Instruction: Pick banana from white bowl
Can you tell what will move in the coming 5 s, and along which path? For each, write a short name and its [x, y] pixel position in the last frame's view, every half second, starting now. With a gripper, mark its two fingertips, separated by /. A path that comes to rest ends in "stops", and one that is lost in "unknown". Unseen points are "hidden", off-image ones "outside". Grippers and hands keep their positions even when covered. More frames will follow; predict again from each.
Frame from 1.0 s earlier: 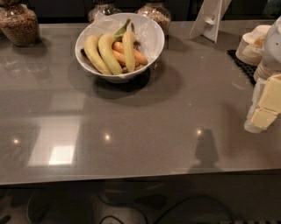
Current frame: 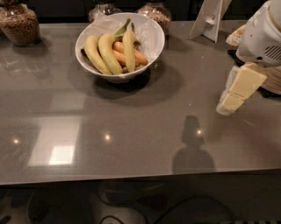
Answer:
robot gripper: [228, 110]/[222, 111] [205, 96]/[199, 96] [182, 81]/[177, 81] [157, 69]/[153, 67] [133, 59]/[128, 57] [116, 50]/[113, 48] [112, 42]/[114, 41] [114, 44]/[122, 42] [118, 47]/[128, 44] [119, 49]/[133, 47] [123, 50]/[134, 47]

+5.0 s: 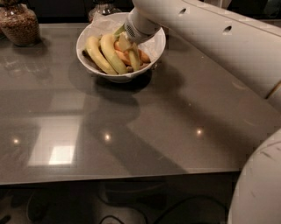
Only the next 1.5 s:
yellow banana: [133, 50] [134, 46] [134, 43] [134, 39]
robot gripper: [123, 50]/[134, 47] [124, 46]/[134, 43] [125, 43]/[135, 39] [126, 41]/[135, 35]

